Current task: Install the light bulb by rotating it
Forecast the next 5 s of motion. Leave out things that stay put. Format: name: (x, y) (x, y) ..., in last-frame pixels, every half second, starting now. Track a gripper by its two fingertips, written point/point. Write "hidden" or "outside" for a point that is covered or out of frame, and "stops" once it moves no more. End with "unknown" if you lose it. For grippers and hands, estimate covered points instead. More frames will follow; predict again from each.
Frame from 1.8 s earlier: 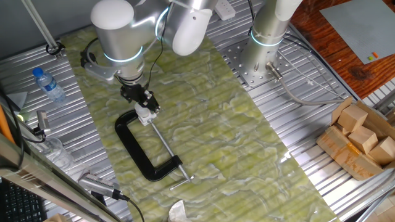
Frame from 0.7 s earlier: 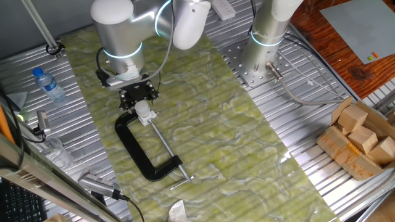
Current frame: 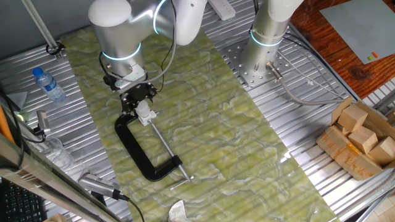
gripper: (154, 102)/(137, 113) (153, 104)/(139, 113) (152, 105)/(140, 113) (151, 106)/(141, 112) (152, 107)/(141, 111) (152, 109)/(140, 110) (152, 110)/(141, 108) (151, 112)/(142, 106) (149, 112)/(144, 104) stops

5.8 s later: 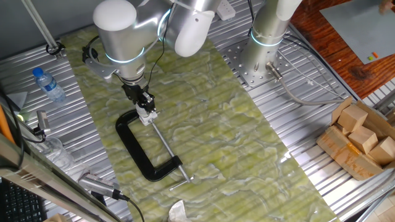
gripper: (152, 112)/(140, 103) (152, 112)/(140, 103) (152, 112)/(140, 103) (153, 112)/(139, 103) (155, 109)/(136, 103) (156, 105)/(135, 108) (155, 102)/(136, 111) (153, 103)/(139, 113) (151, 105)/(142, 112) stops

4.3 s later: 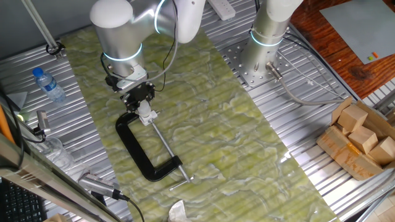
gripper: (151, 105)/(142, 112) (152, 106)/(141, 111) (152, 108)/(141, 109) (152, 109)/(141, 107) (151, 111)/(142, 105) (150, 112)/(143, 104) (150, 112)/(143, 104) (154, 112)/(138, 101) (156, 107)/(135, 105) (154, 104)/(138, 109) (153, 103)/(139, 110)

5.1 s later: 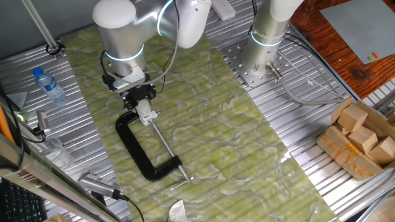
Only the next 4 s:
gripper: (153, 103)/(139, 110) (152, 104)/(141, 110) (152, 105)/(141, 109) (152, 106)/(141, 107) (152, 108)/(141, 106) (151, 109)/(142, 104) (151, 110)/(142, 104) (152, 109)/(141, 103) (153, 106)/(136, 97)

